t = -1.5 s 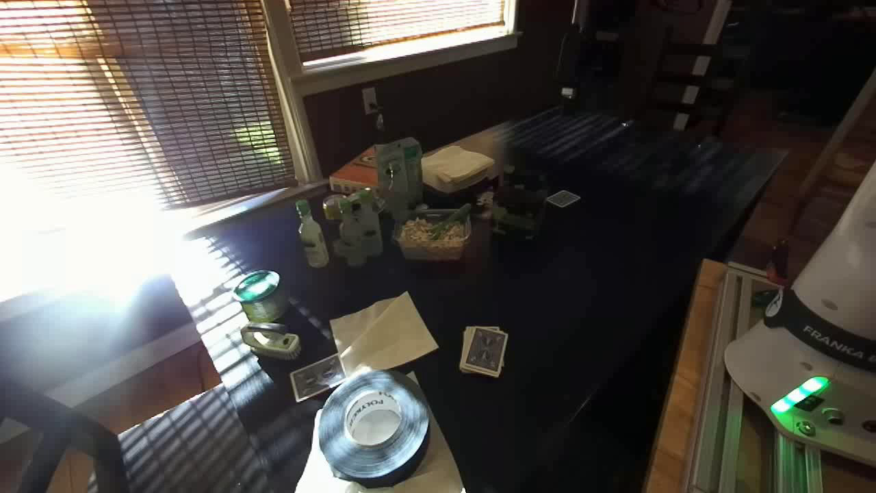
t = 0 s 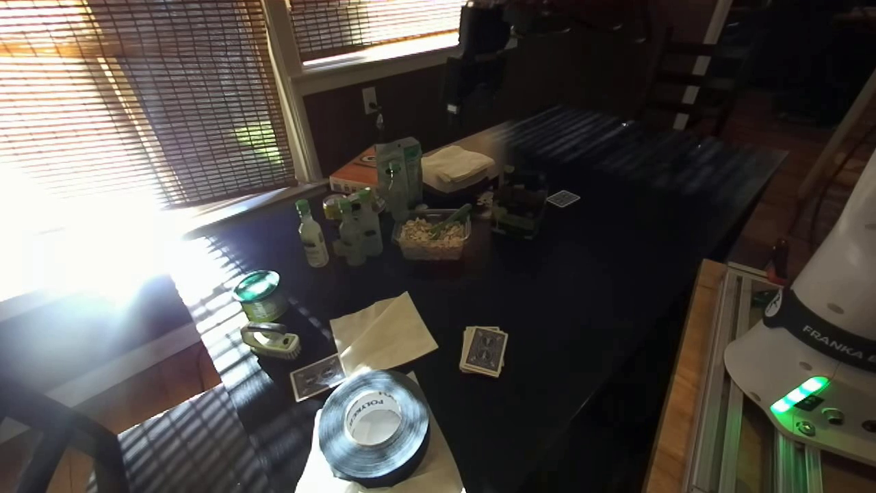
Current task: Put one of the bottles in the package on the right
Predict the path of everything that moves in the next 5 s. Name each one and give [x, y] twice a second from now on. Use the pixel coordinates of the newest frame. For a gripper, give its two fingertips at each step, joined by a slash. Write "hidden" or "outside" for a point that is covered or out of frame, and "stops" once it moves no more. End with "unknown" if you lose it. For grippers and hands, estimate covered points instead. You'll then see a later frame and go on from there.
small clear bottle with green cap: [370, 226] [370, 226] [370, 226] [370, 226] [370, 226] [370, 226] [370, 226] [369, 210] [369, 191] [368, 174] [380, 173]
gripper: [484, 116]/[457, 127] [421, 141]/[395, 155] [410, 146]/[387, 159] [388, 162]/[365, 177] [384, 173]/[361, 189] [383, 181]/[362, 197] [378, 195]/[362, 206] [373, 203]/[367, 209] [361, 188]/[353, 193] [370, 146]/[362, 150] [378, 148]/[370, 152]

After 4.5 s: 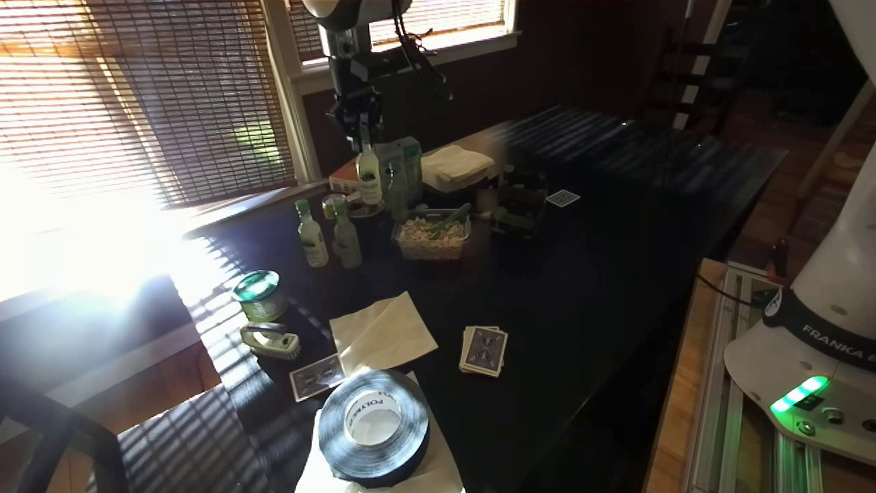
small clear bottle with green cap: [368, 174] [377, 175] [410, 153] [441, 145] [456, 147] [483, 147] [504, 151] [511, 159] [511, 167] [510, 174] [509, 180]
gripper: [370, 146]/[361, 151] [377, 149]/[368, 154] [406, 123]/[397, 126] [455, 114]/[444, 118] [456, 118]/[446, 121] [489, 117]/[478, 120] [514, 123]/[503, 126] [520, 132]/[509, 134] [519, 141]/[509, 143] [517, 148]/[507, 150] [515, 160]/[505, 163]

